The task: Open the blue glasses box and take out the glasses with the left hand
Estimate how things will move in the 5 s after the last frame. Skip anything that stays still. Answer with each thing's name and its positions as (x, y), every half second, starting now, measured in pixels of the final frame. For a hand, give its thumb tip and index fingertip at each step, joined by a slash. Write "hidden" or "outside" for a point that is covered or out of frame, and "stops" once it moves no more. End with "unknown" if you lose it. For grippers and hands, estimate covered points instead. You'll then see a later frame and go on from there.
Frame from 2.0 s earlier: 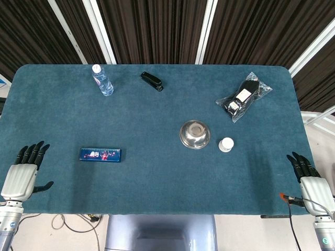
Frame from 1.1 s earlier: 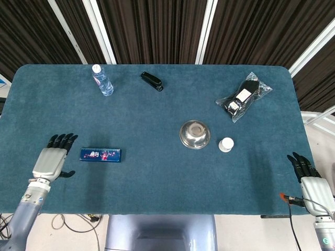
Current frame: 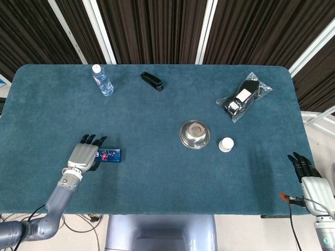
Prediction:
blue glasses box: (100, 155) (100, 155) (100, 155) (100, 155) (101, 154) (101, 154) (102, 153) (102, 152) (103, 150) (103, 147) (103, 146)
left robot hand: (99, 162)/(106, 137) (96, 162)/(102, 136) (94, 162)/(101, 137) (92, 162)/(98, 137) (92, 161)/(99, 137) (92, 160)/(99, 136) (93, 157)/(100, 134) (94, 152)/(100, 131) (95, 148)/(99, 124) (94, 150)/(97, 119) (88, 158)/(93, 124)

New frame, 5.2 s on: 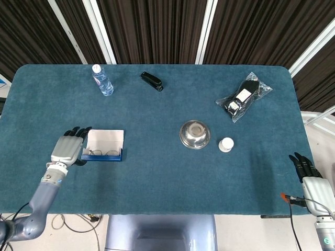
blue glasses box: (104, 145) (104, 145) (104, 146) (100, 151) (98, 160) (102, 167) (106, 170) (109, 171) (114, 173) (119, 172) (123, 171)
wire-frame glasses: (104, 154) (104, 154) (104, 154) (104, 157) (106, 162) (110, 164) (114, 165) (116, 164) (119, 163) (122, 161) (124, 160)
left robot hand: (86, 162)/(91, 128) (81, 170)/(88, 139) (81, 178)/(90, 152) (81, 187)/(91, 162) (88, 196)/(99, 171) (99, 200)/(111, 176) (106, 201)/(119, 178) (111, 199)/(124, 176) (118, 193)/(129, 173) (121, 186)/(130, 168) (123, 181)/(131, 162)

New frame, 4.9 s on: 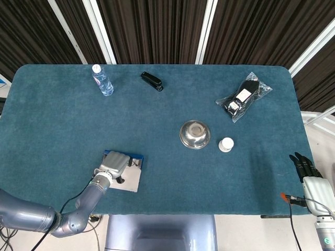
blue glasses box: (122, 171) (123, 170) (123, 170) (123, 170) (123, 170) (123, 170) (123, 170) (123, 170) (122, 169) (119, 164) (115, 158)
wire-frame glasses: (125, 160) (124, 160) (124, 159) (124, 159) (124, 159) (124, 159) (124, 159) (124, 159) (123, 159) (120, 154) (117, 149)
left robot hand: (124, 181)/(131, 163) (123, 181)/(132, 159) (118, 170)/(125, 147) (122, 160)/(125, 146) (122, 157)/(125, 147) (124, 157)/(126, 149) (125, 156)/(126, 150) (125, 156)/(126, 150) (124, 155)/(125, 149) (121, 151)/(123, 145) (118, 147)/(121, 139)

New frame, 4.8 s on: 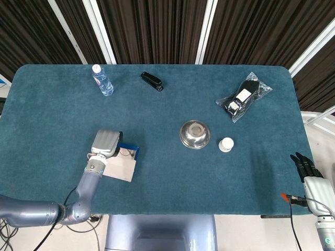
blue glasses box: (116, 160) (113, 155) (111, 152) (109, 151) (107, 152) (104, 152) stops
wire-frame glasses: (118, 150) (115, 146) (112, 150) (108, 161) (106, 166) stops
left robot hand: (119, 148)/(121, 141) (116, 145)/(120, 136) (113, 143)/(121, 129) (111, 142)/(118, 128) (109, 143)/(113, 123) (100, 145)/(103, 119) (103, 150)/(106, 128) (97, 165)/(98, 157) (100, 165)/(102, 159) (103, 166)/(104, 161) (103, 166)/(105, 161)

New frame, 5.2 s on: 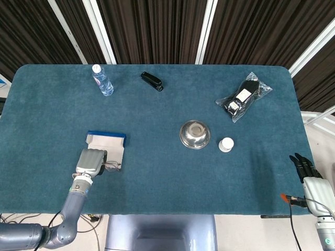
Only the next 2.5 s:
wire-frame glasses: (104, 166) (104, 167) (105, 166) (110, 163) (128, 163) (141, 167)
left robot hand: (104, 166)/(105, 162) (104, 167)/(105, 162) (104, 166)/(106, 162) (109, 163)/(111, 159) (127, 162)/(129, 158) (141, 164)/(143, 158)

